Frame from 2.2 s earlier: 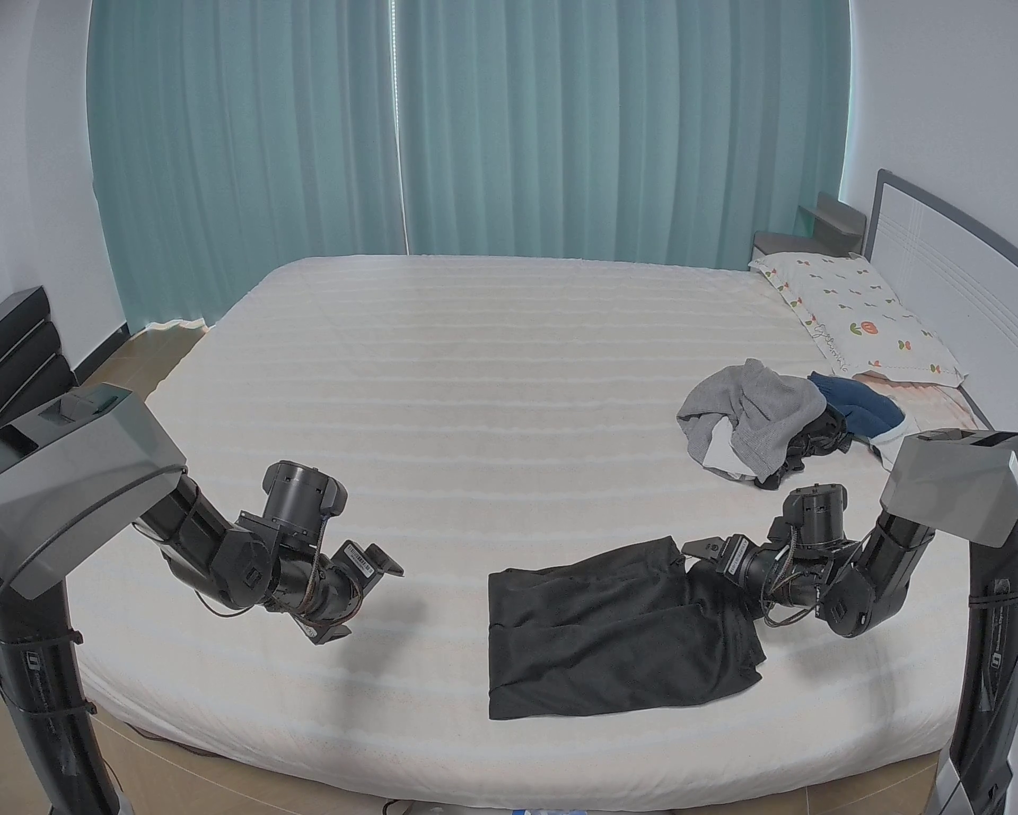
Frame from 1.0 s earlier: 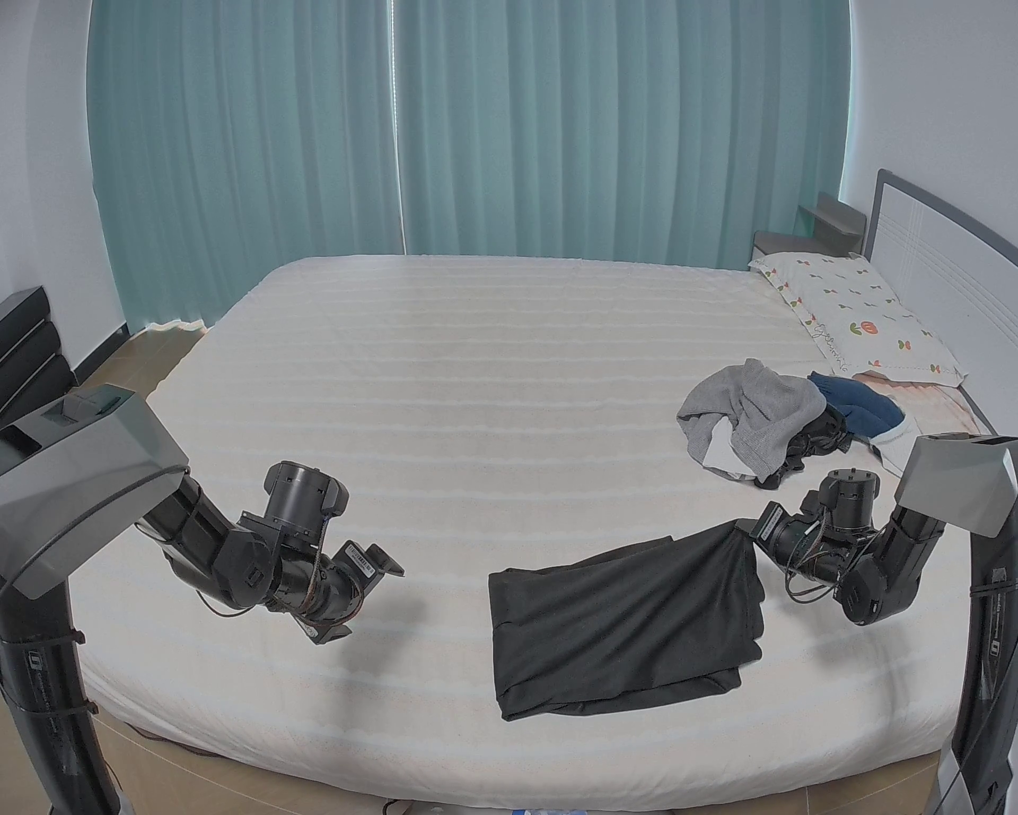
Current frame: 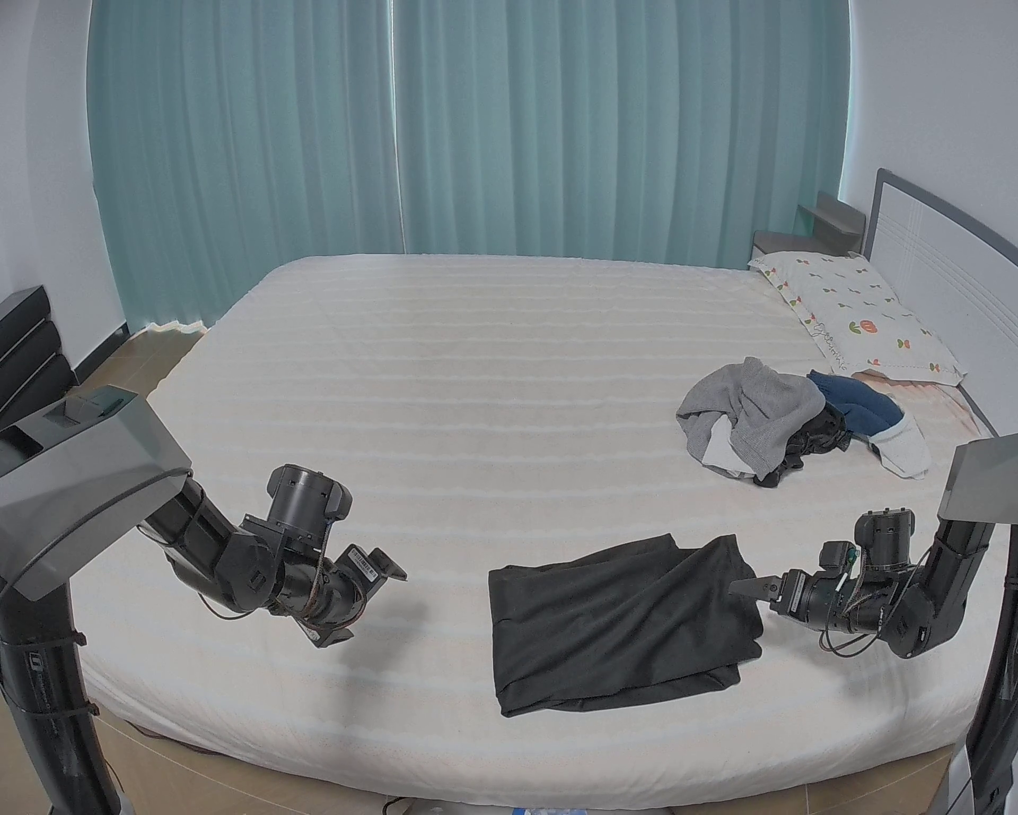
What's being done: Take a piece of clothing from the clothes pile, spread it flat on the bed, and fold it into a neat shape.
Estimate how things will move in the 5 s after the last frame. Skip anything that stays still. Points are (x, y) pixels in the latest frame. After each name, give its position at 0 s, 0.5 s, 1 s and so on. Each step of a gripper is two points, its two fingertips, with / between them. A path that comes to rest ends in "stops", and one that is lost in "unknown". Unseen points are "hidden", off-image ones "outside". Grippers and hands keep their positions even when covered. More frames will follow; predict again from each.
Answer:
black folded trousers: (624, 626) (619, 597) (619, 595) (619, 594) (619, 594) (620, 595) (622, 595) (624, 595) (606, 596) (578, 598) (550, 600)
robot's left gripper: (352, 634)/(403, 579) (349, 634)/(401, 580) (350, 635)/(401, 581) (350, 634)/(402, 580) (351, 634)/(402, 580) (351, 634)/(402, 580) (351, 634)/(402, 579) (351, 633)/(402, 579) (354, 631)/(404, 576) (368, 623)/(417, 565) (363, 613)/(417, 561)
robot's right gripper: (735, 581)/(774, 599) (728, 591)/(769, 607) (747, 611)/(749, 612) (747, 606)/(758, 610) (722, 598)/(753, 614) (745, 611)/(748, 613) (754, 620)/(757, 621) (755, 622)/(767, 625) (742, 587)/(785, 610) (743, 563)/(781, 593) (720, 573)/(758, 609)

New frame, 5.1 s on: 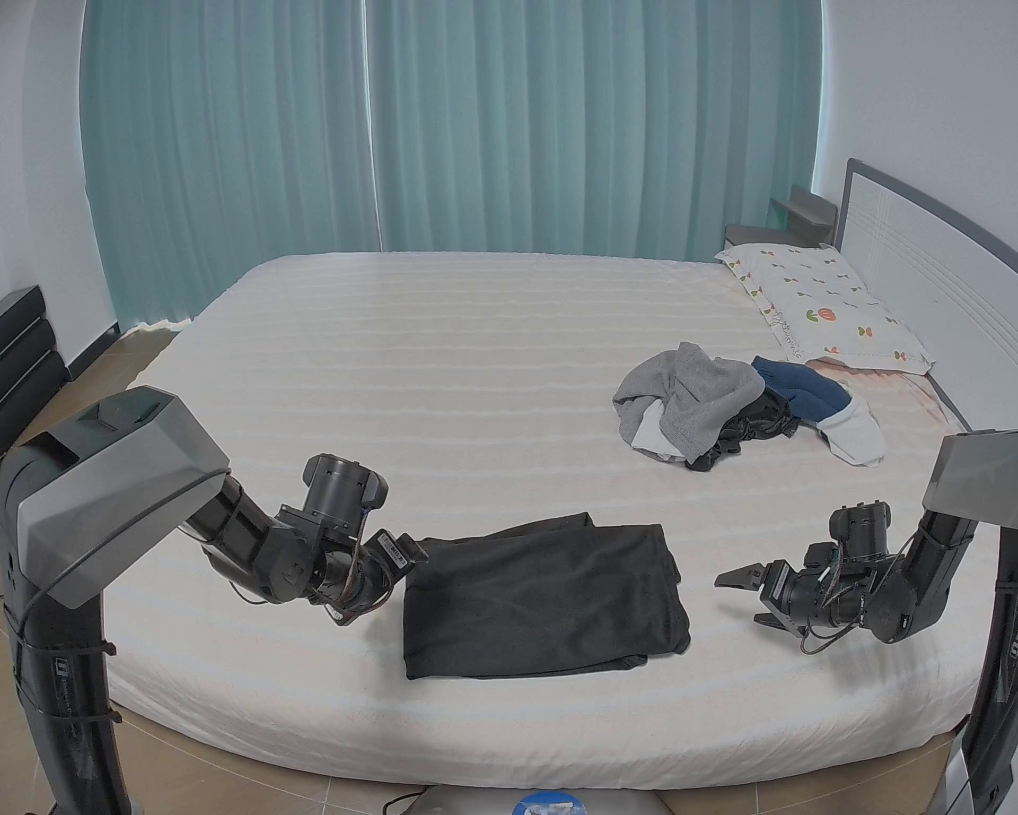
robot's left gripper: (366, 605)/(422, 558) (397, 571)/(455, 533) (412, 570)/(433, 556) (412, 553)/(415, 550) (404, 555)/(408, 552) (401, 558)/(405, 555) (384, 571)/(418, 544) (366, 570)/(411, 521) stops
robot's right gripper: (717, 576)/(754, 611) (711, 578)/(748, 611) (710, 584)/(747, 616) (705, 587)/(743, 619) (670, 597)/(715, 621) (673, 620)/(676, 621) (673, 619)/(676, 620) (669, 556)/(671, 558) (621, 486)/(666, 518) (610, 500)/(655, 531) (636, 505)/(638, 507)

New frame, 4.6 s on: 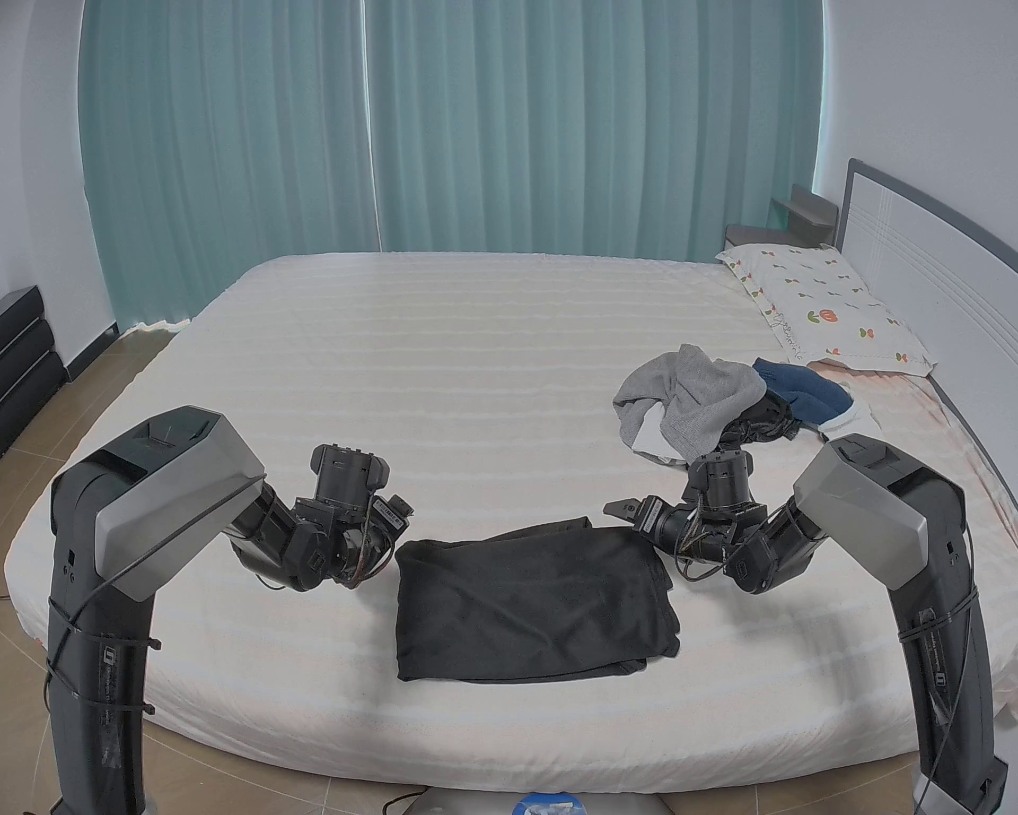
robot's left gripper: (364, 565)/(409, 513) (364, 565)/(409, 513) (364, 566)/(409, 516) (373, 583)/(423, 537) (384, 608)/(445, 581) (393, 613)/(443, 596) (412, 602)/(416, 600) (411, 597)/(415, 595) (407, 594)/(410, 593) stops
robot's right gripper: (610, 502)/(652, 530) (638, 502)/(640, 504) (631, 499)/(649, 512) (650, 515)/(693, 548) (686, 540)/(717, 580) (687, 557)/(717, 596) stops

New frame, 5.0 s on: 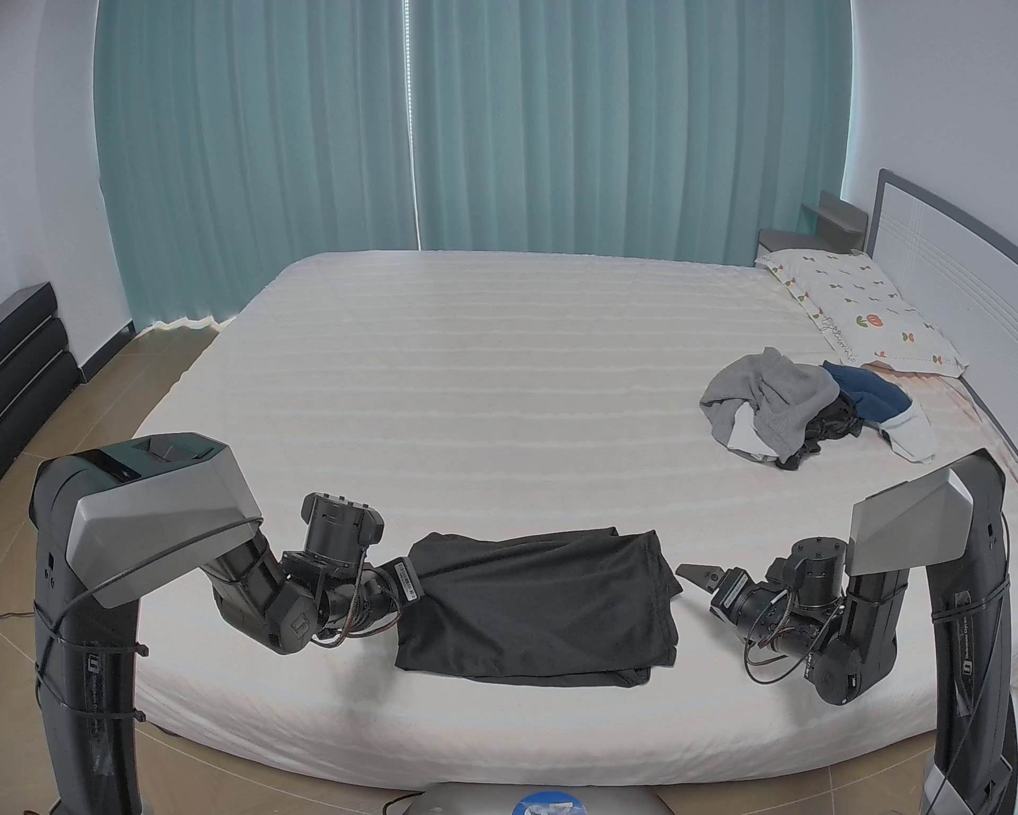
robot's left gripper: (403, 589)/(407, 587) (401, 588)/(405, 586) (404, 594)/(408, 592) (406, 601)/(410, 600) (376, 613)/(439, 588) (343, 564)/(403, 528) (277, 521)/(343, 482) (159, 515)/(229, 485) (66, 590)/(134, 598) outside/(67, 668) outside/(61, 669)
robot's right gripper: (682, 562)/(714, 601) (680, 564)/(712, 602) (680, 563)/(712, 601) (681, 564)/(713, 602) (680, 564)/(712, 602) (689, 567)/(726, 600) (754, 527)/(801, 551) (857, 506)/(908, 511) (929, 599)/(981, 573) (958, 692)/(1015, 648) (979, 668)/outside

